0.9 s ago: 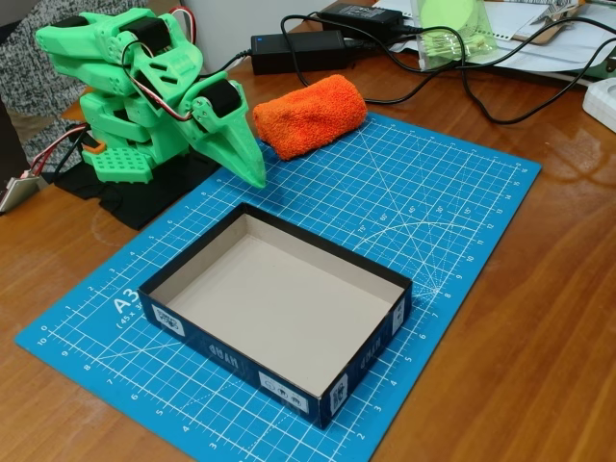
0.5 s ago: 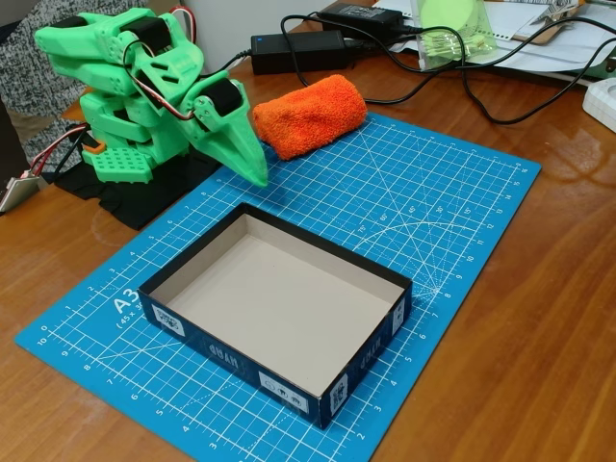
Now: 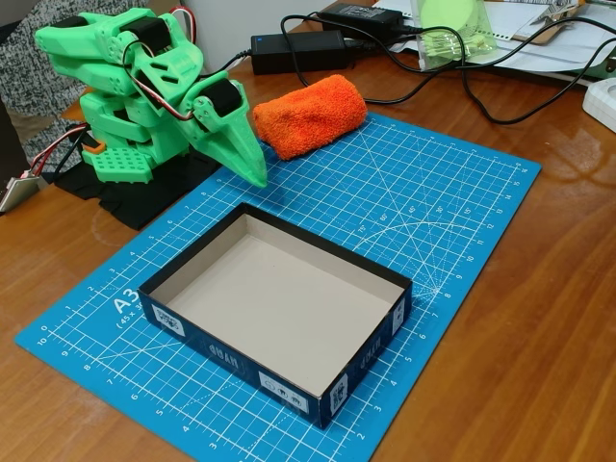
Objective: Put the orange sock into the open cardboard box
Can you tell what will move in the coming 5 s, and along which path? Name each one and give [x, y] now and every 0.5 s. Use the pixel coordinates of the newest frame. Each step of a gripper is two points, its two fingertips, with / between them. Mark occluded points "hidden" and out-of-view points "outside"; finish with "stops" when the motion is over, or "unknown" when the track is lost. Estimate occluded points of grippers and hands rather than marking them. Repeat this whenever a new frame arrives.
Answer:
rolled orange sock: [310, 116] [310, 116] [310, 116] [310, 116] [310, 116] [310, 116] [310, 116] [310, 116] [310, 116] [310, 119] [305, 131]
gripper: [264, 184]/[264, 184] [265, 183]/[265, 183] [266, 182]/[267, 182] [290, 112]/[295, 105] [296, 39]/[299, 26] [313, 85]/[311, 71] [348, 75]/[351, 66] [342, 85]/[346, 71] [320, 109]/[313, 84] [307, 126]/[292, 94] [326, 144]/[324, 139]

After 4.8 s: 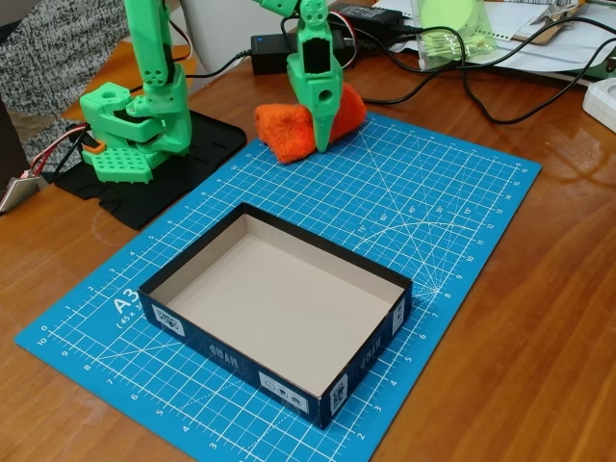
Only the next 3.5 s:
rolled orange sock: [310, 121] [298, 145] [286, 168] [230, 253] [257, 275] [263, 285] [269, 295] [274, 305]
gripper: [320, 148]/[308, 119] [364, 98]/[363, 96] [298, 179]/[303, 177] [228, 265]/[232, 264] [253, 290]/[257, 288] [251, 285]/[299, 265] [294, 140]/[319, 119] [249, 155]/[265, 144]

